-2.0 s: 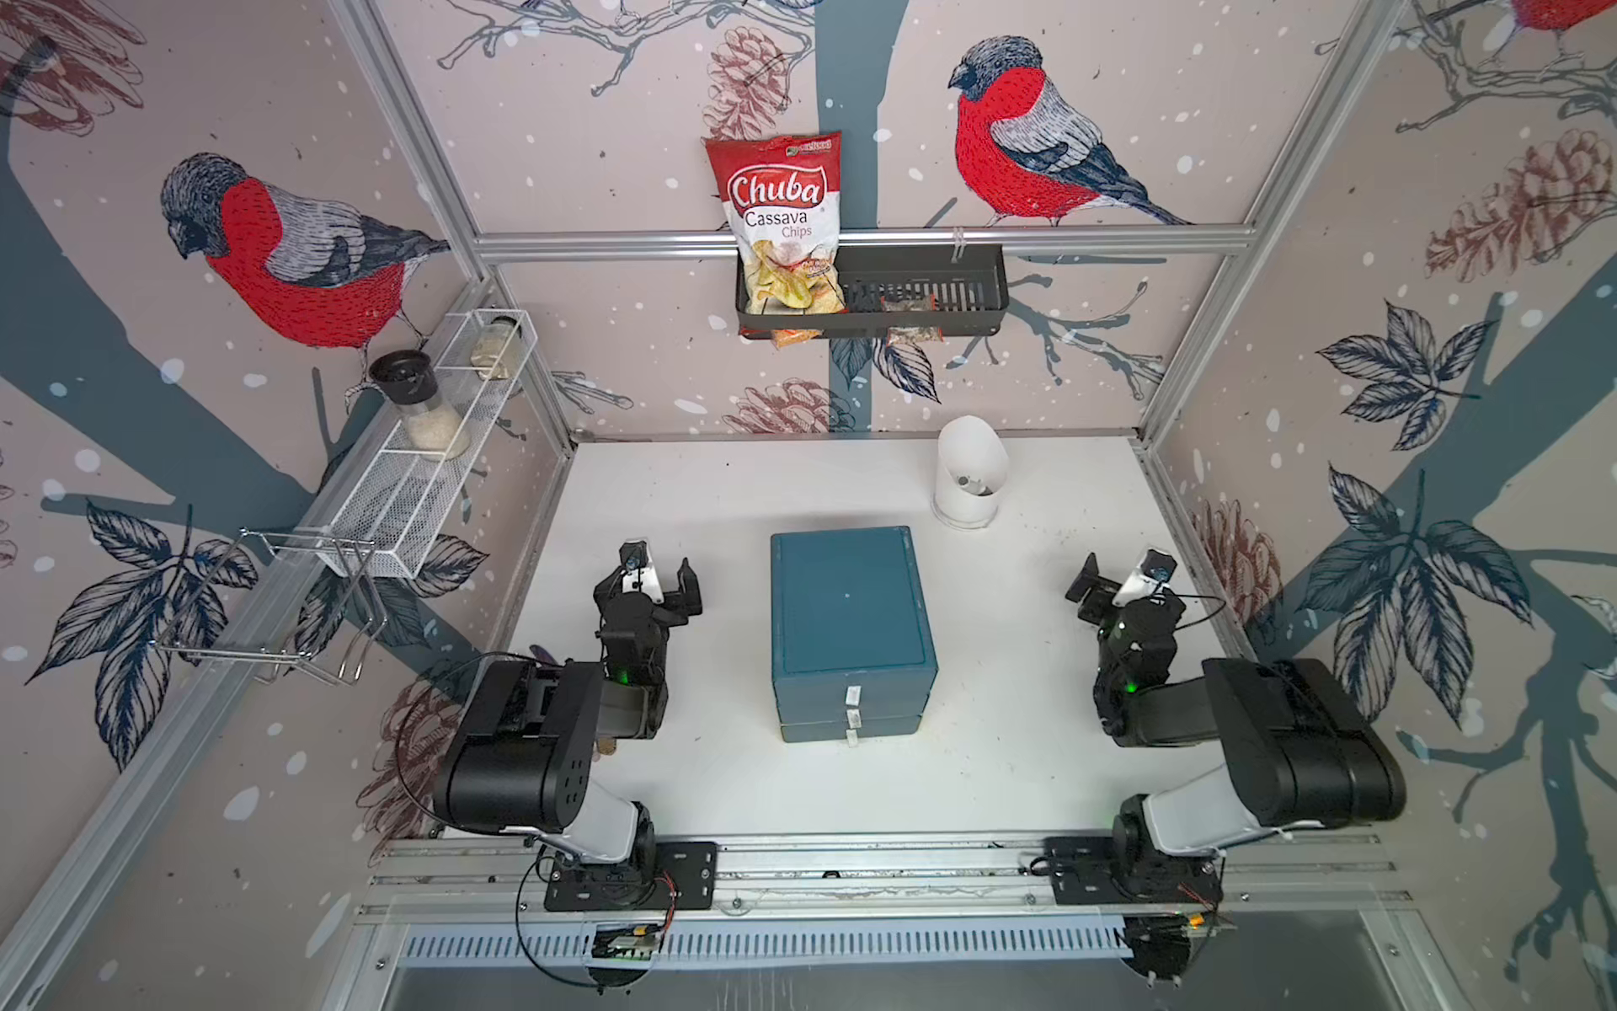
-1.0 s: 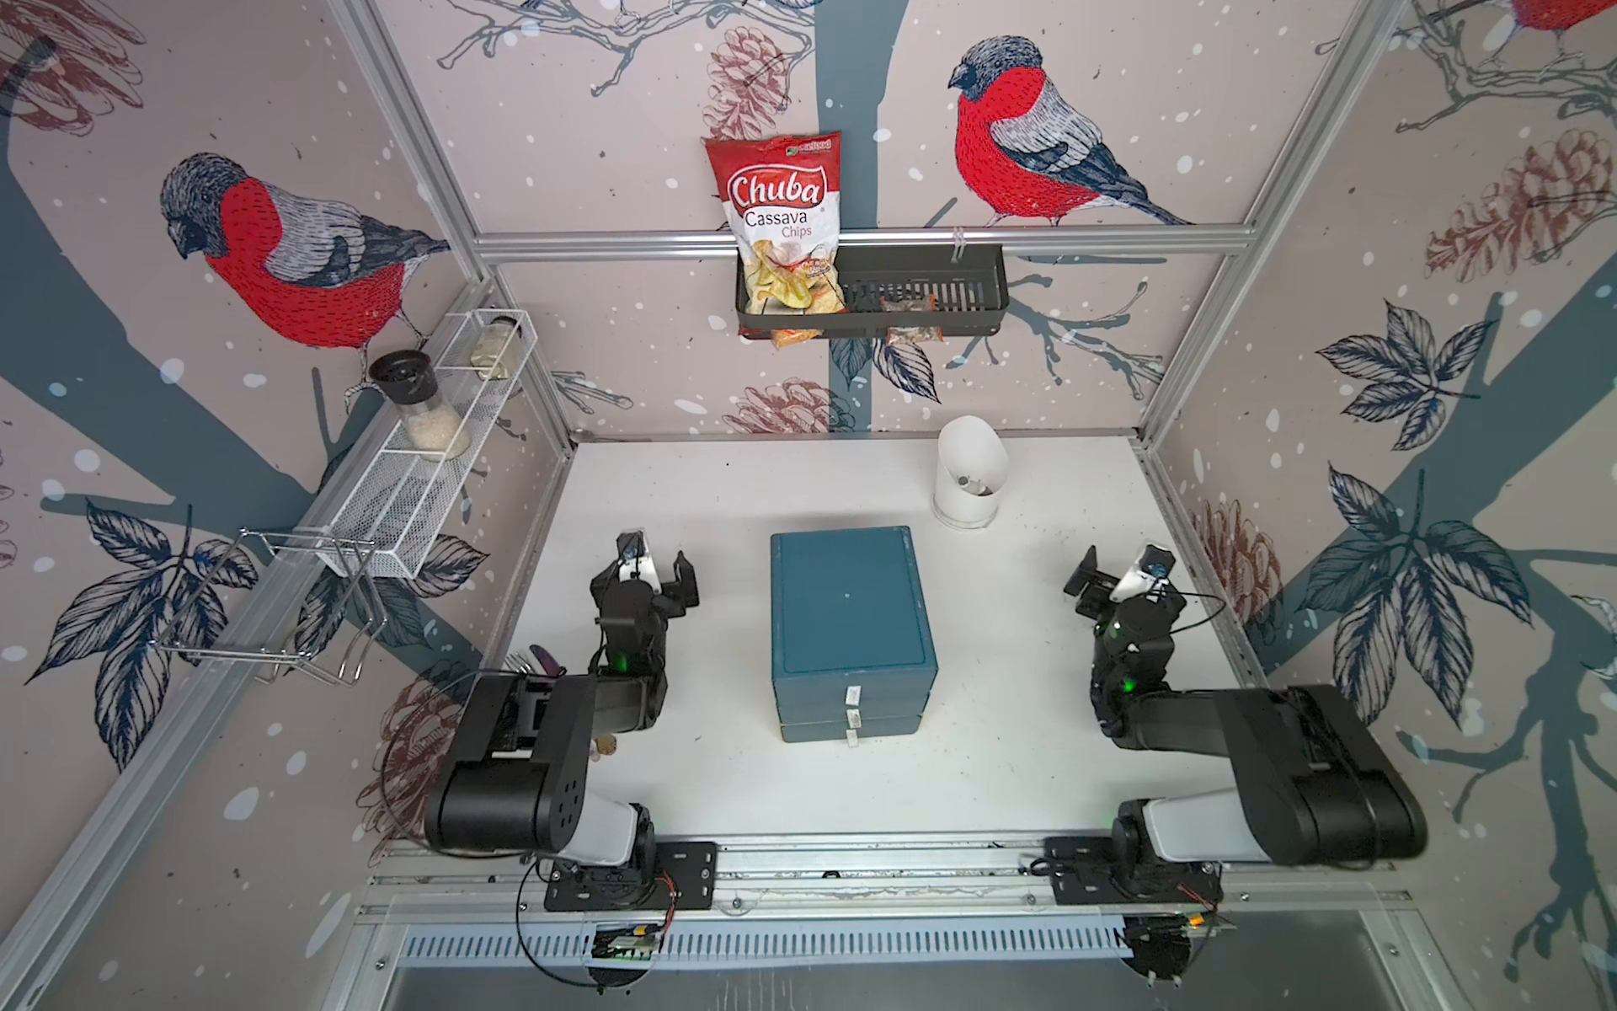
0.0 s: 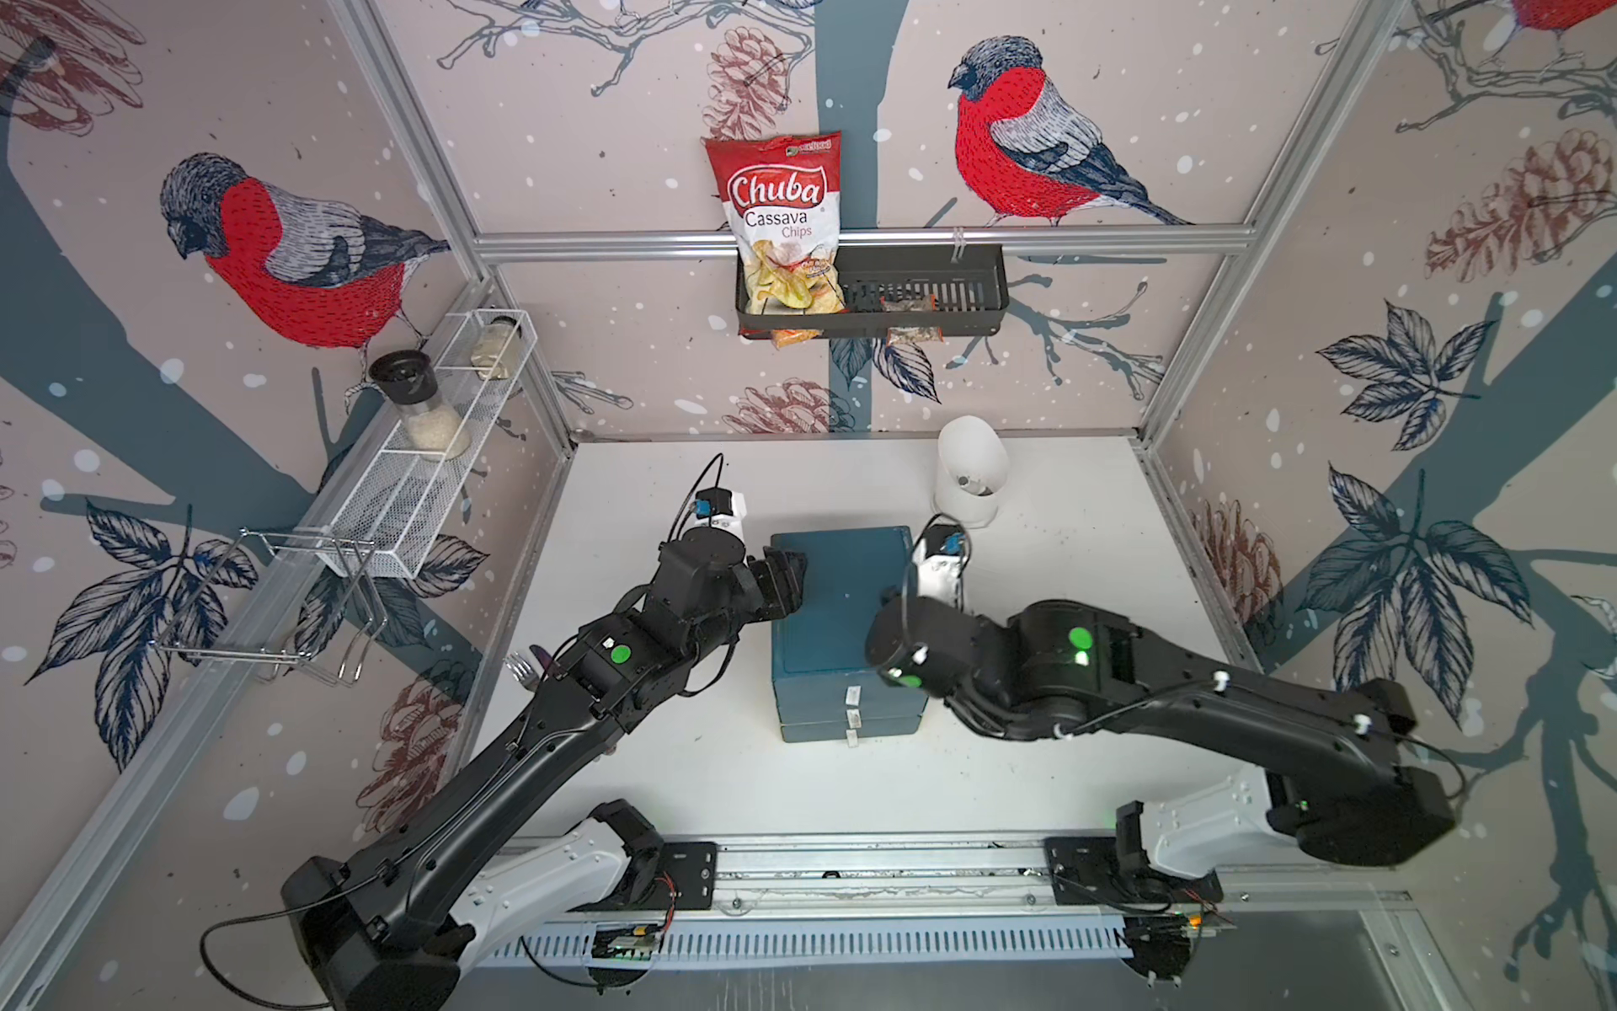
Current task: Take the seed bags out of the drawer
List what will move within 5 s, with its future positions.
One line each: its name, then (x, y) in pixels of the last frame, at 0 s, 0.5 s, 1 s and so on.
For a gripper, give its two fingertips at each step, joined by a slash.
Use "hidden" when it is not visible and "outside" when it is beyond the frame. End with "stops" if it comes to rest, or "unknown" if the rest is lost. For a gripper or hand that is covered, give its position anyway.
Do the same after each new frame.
teal drawer cabinet: (852, 632) (860, 622) (870, 608) (873, 598) (876, 593) (879, 591) (878, 590) (877, 590) (873, 586) (864, 579) (861, 579)
teal top drawer: (852, 627) (860, 615) (870, 600) (873, 589) (876, 583) (879, 581) (885, 616) (891, 651) (889, 671) stops
teal second drawer: (852, 655) (860, 643) (870, 628) (873, 618) (876, 613) (879, 612) hidden hidden hidden hidden hidden
robot's left gripper: (764, 563)/(804, 555) (777, 613)/(808, 607) (798, 579)/(822, 573) (794, 610)/(824, 601) (795, 599)/(812, 592) (788, 611)/(819, 595) (792, 601)/(816, 588) (794, 595)/(814, 583) (792, 580)/(811, 569) (778, 568)/(799, 557) (771, 560)/(802, 551)
robot's right gripper: (876, 623)/(917, 622) (840, 688)/(877, 684) (870, 655)/(878, 655) (877, 649)/(880, 649) (868, 654)/(872, 653) (887, 648)/(891, 648) (888, 678)/(892, 677) (902, 745)/(905, 744) (900, 744)/(904, 744) (877, 741)/(894, 738) (866, 739)/(939, 726)

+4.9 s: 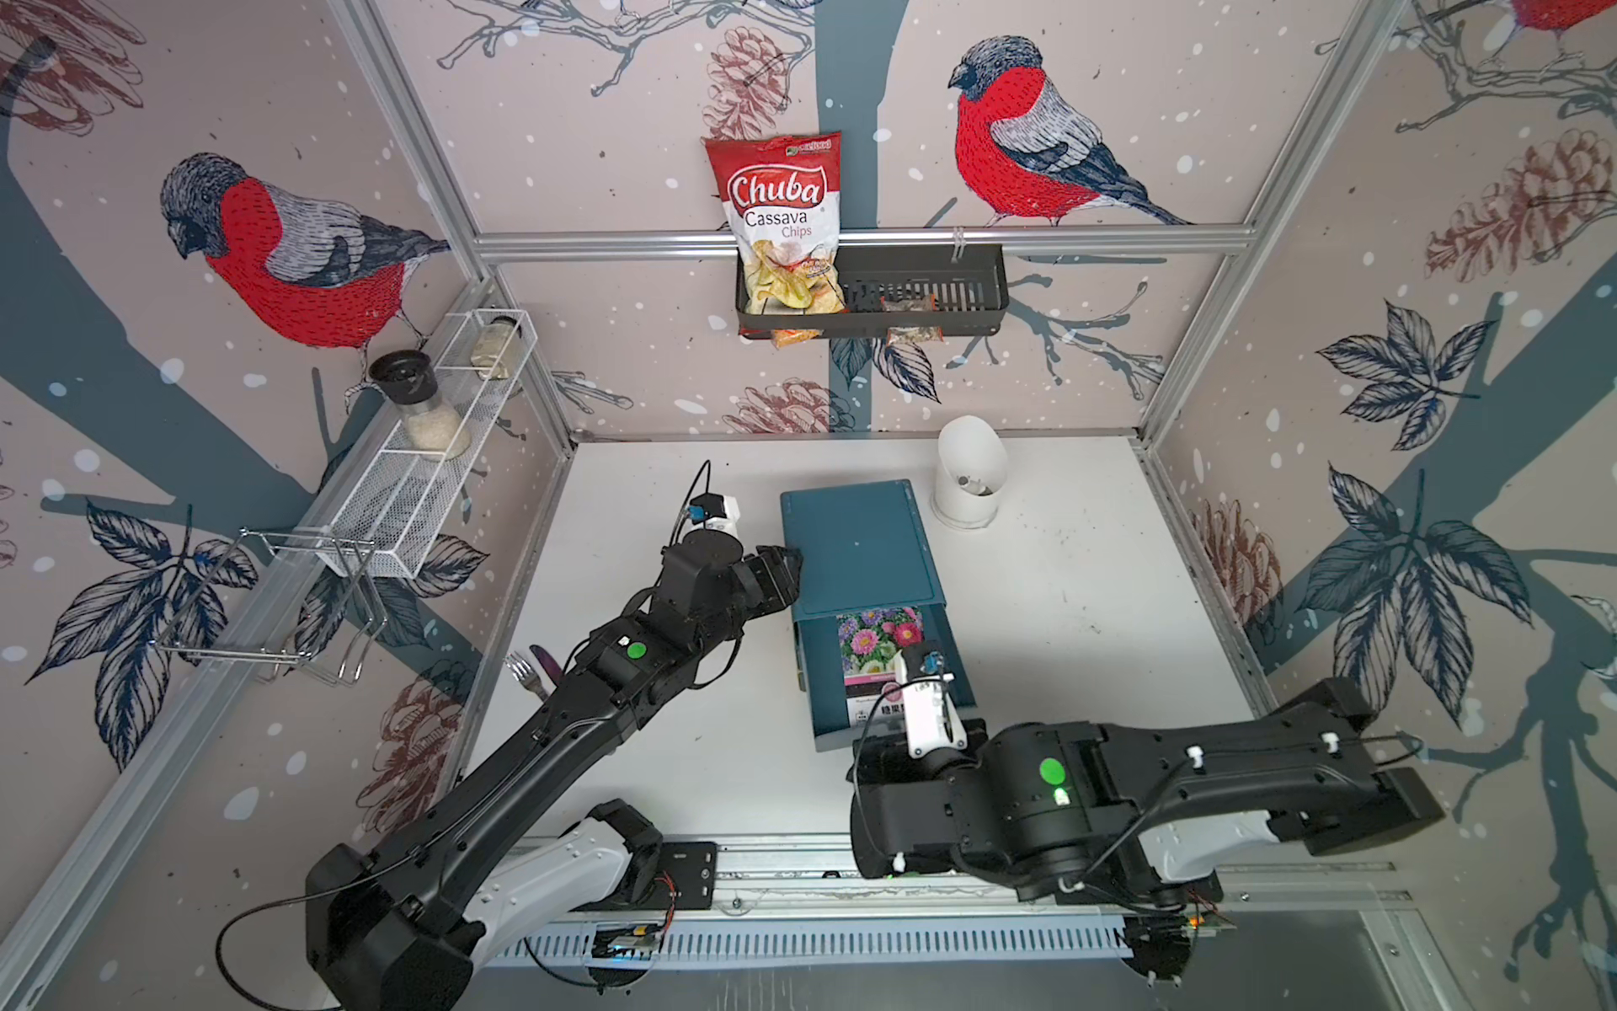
pink flower seed bag: (887, 662) (885, 664) (886, 666) (885, 661) (877, 657) (872, 657) (867, 657) (864, 655) (855, 652) stops
robot's left gripper: (769, 563)/(800, 553) (795, 633)/(827, 632) (796, 652)/(821, 650) (800, 635)/(818, 633) (795, 629)/(819, 628) (795, 639)/(820, 638) stops
robot's right gripper: (856, 751)/(929, 734) (890, 644)/(943, 646) (869, 640)/(943, 644) (874, 634)/(937, 637) (873, 634)/(912, 637) (858, 622)/(923, 626) (872, 623)/(927, 630) (868, 619)/(918, 628) (856, 630)/(896, 635) (857, 627)/(875, 629) (843, 614)/(899, 620)

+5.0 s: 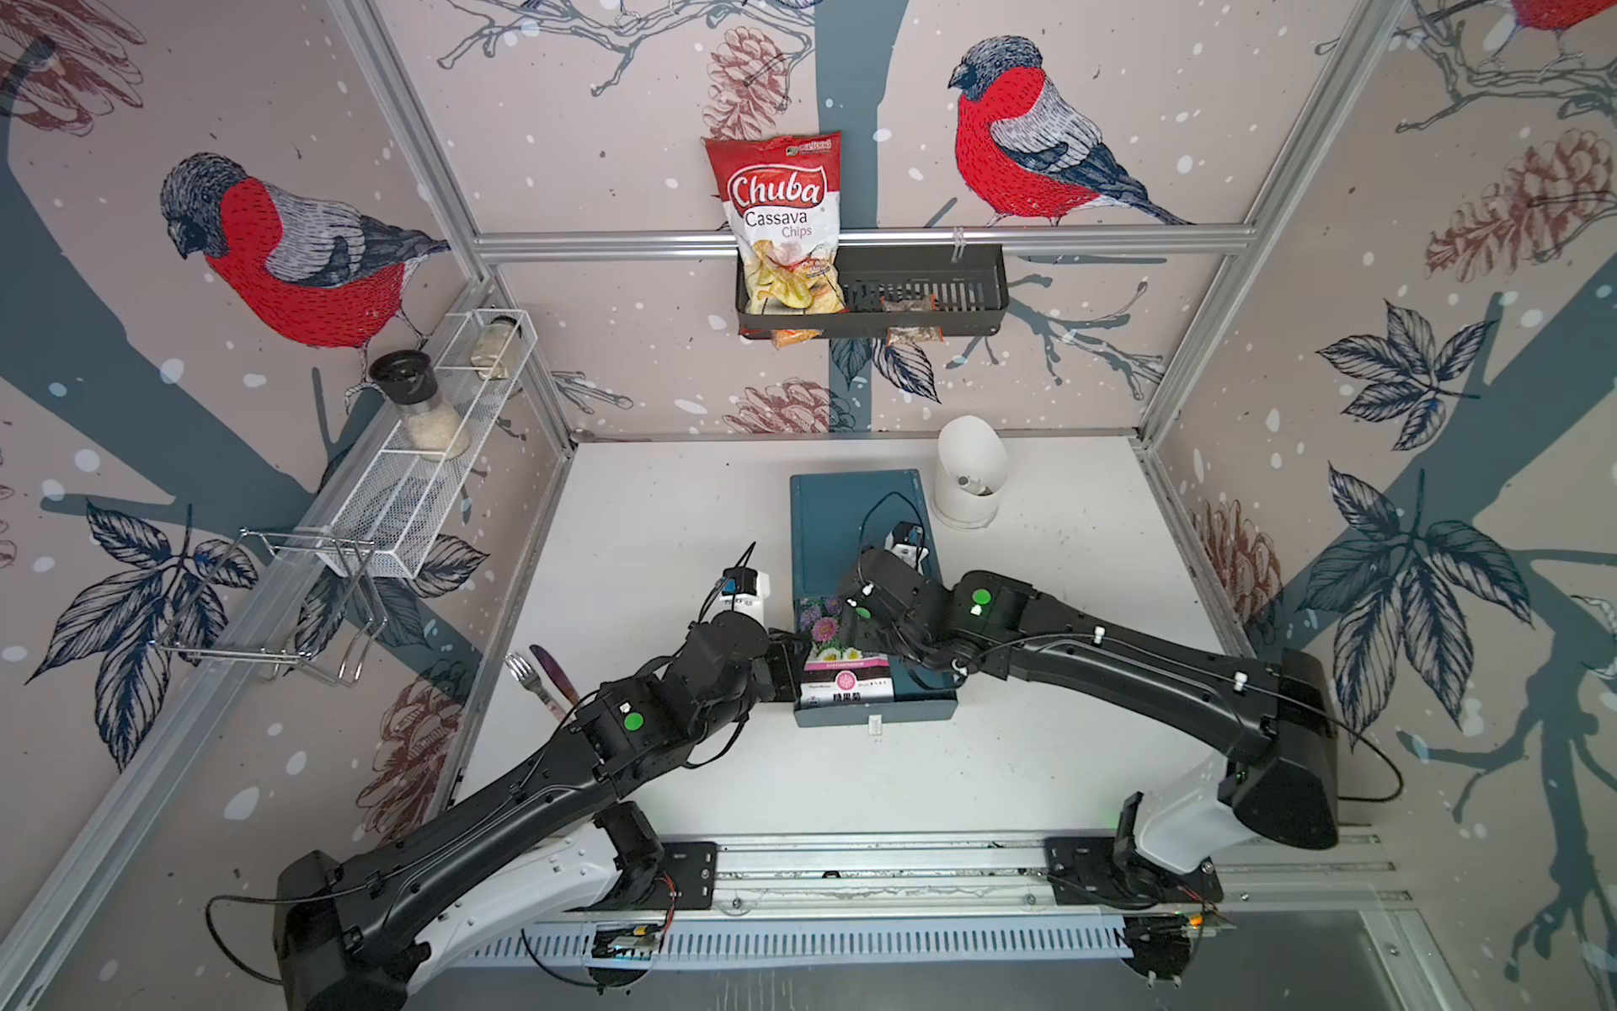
pink flower seed bag: (844, 650) (844, 650) (842, 648) (847, 651) (851, 654) (857, 661) (846, 660) (849, 680) (1015, 625) (1081, 665) (1083, 679)
robot's left gripper: (796, 641)/(810, 640) (796, 642)/(810, 641) (798, 641)/(810, 640) (785, 647)/(814, 644) (774, 637)/(809, 634) (781, 646)/(806, 644) (783, 646)/(806, 644) (780, 639)/(807, 637) (772, 621)/(800, 618) stops
robot's right gripper: (843, 614)/(899, 620) (848, 621)/(896, 625) (855, 621)/(864, 622) (864, 617)/(867, 617) (870, 617)/(872, 617) (878, 630)/(880, 630) (864, 623)/(866, 623) (863, 639)/(865, 640) (1038, 579)/(1040, 580) (1133, 667)/(1135, 668) (1134, 678)/(1150, 694)

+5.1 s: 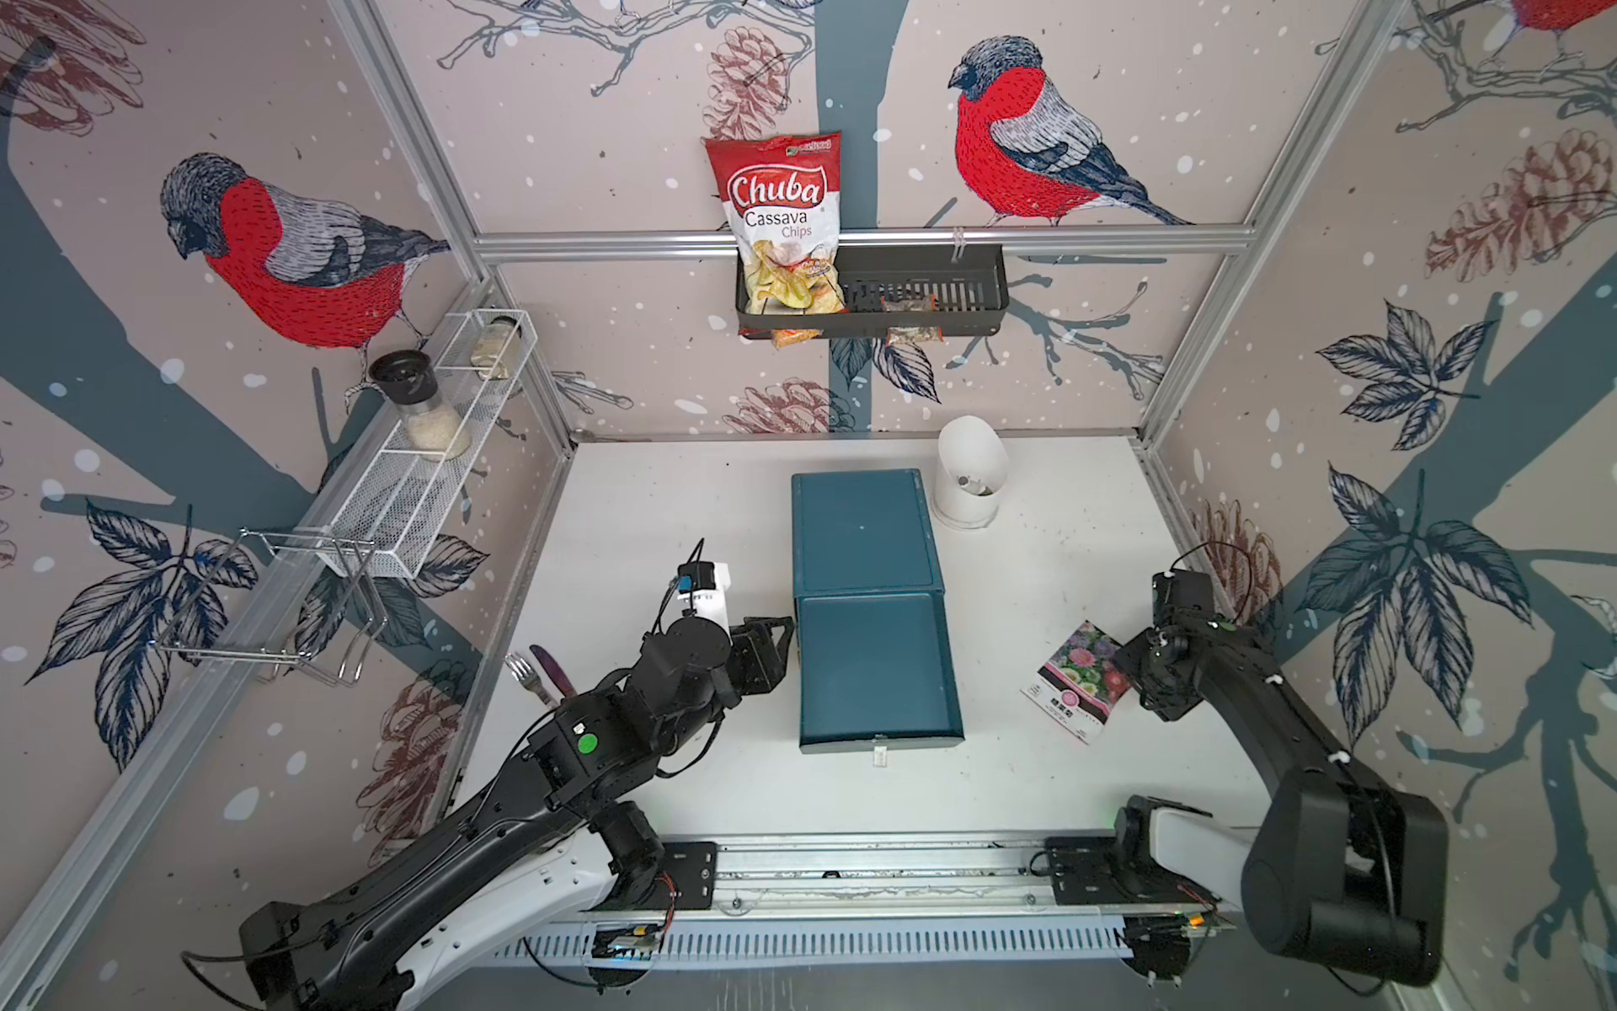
teal top drawer: (877, 665) (877, 665) (877, 665) (877, 665) (884, 657) (871, 620) (862, 564) stops
robot's left gripper: (761, 625)/(791, 620) (749, 584)/(790, 574) (777, 552)/(812, 544) (780, 566)/(813, 560) (786, 565)/(814, 561) (787, 563)/(805, 561) (787, 563)/(800, 562) (780, 581)/(803, 577) stops
robot's right gripper: (1128, 671)/(1156, 699) (1022, 575)/(1072, 600) (830, 715)/(892, 691) (841, 791)/(897, 766) (853, 749)/(897, 742) (845, 698)/(873, 694) (844, 626)/(870, 626) (877, 614)/(901, 616) (860, 640)/(905, 642) (871, 667)/(910, 674) (876, 653)/(890, 659)

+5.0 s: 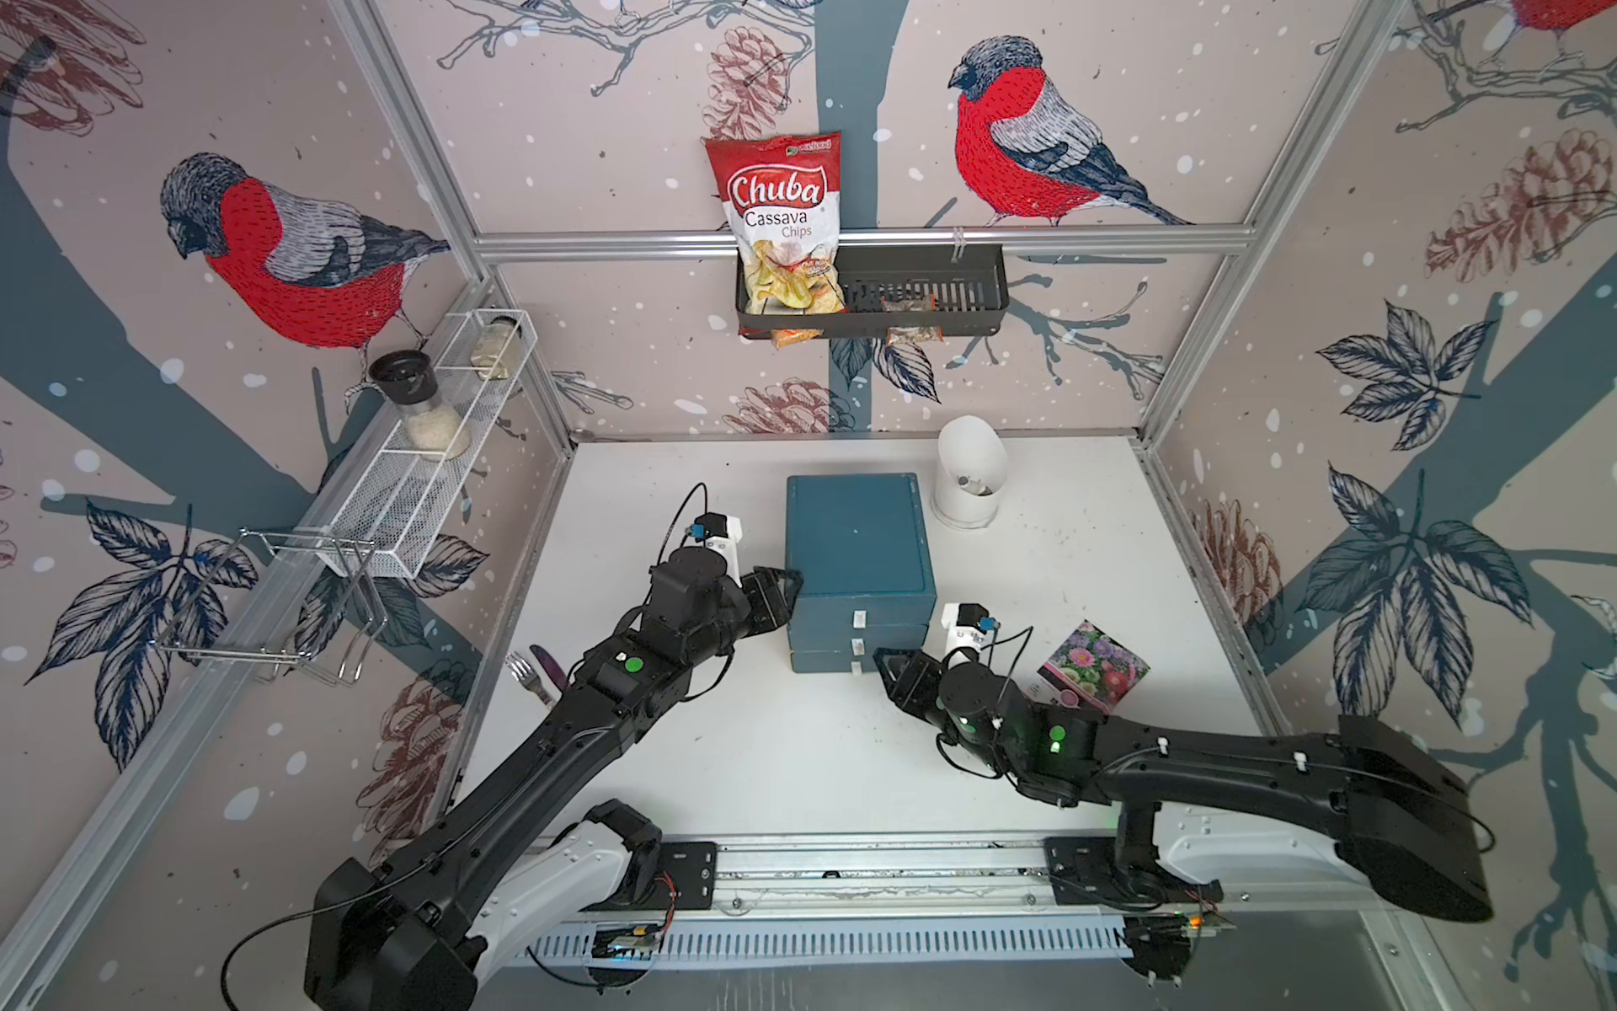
teal second drawer: (859, 594) (857, 591) (854, 589) (850, 587) (847, 584) (845, 584) (850, 603) (857, 634) (862, 667) stops
green vegetable seed bag: hidden hidden hidden hidden hidden hidden hidden (852, 634) (857, 667) stops
robot's right gripper: (876, 653)/(890, 659) (860, 654)/(871, 660) (863, 643)/(874, 650) (854, 641)/(863, 647) (857, 632)/(865, 638) (858, 632)/(860, 634) (856, 652)/(858, 653) (861, 700)/(863, 700) (875, 739)/(878, 740) (860, 756)/(863, 756) (856, 757)/(896, 755)

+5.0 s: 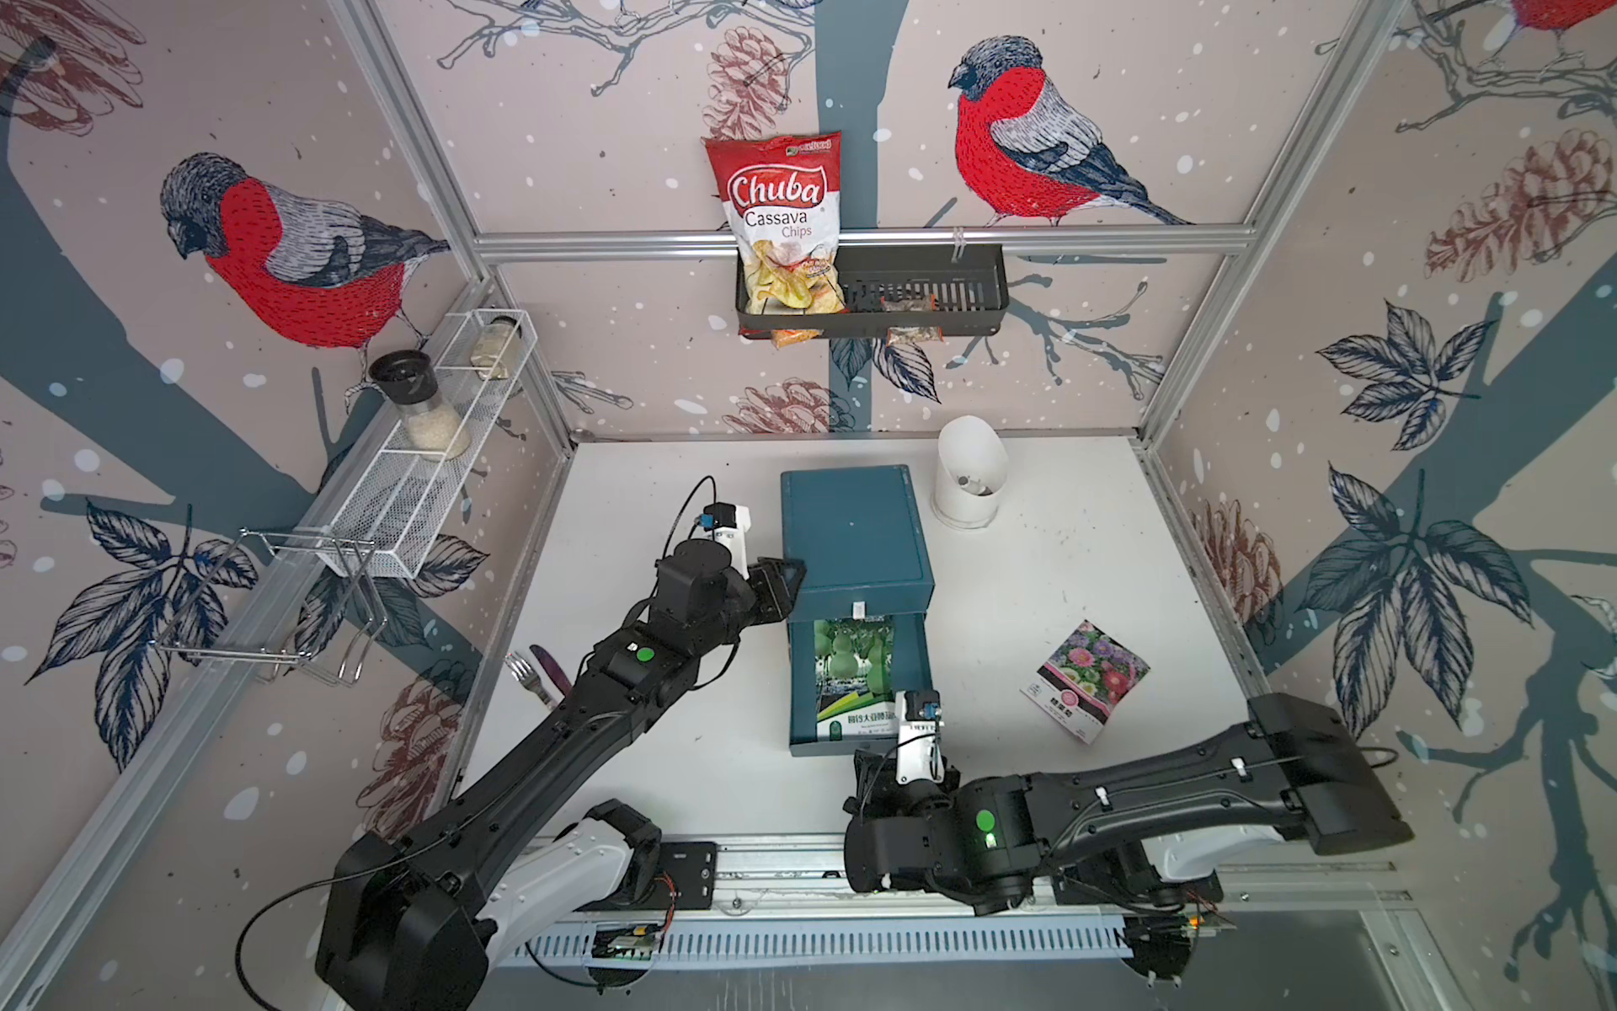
robot's right gripper: (856, 757)/(896, 755) (871, 709)/(931, 711) (862, 669)/(915, 673) (852, 667)/(903, 671) (848, 671)/(897, 675) (850, 672)/(894, 677) (851, 670)/(890, 674) (862, 668)/(887, 671) (863, 665)/(864, 665) stops

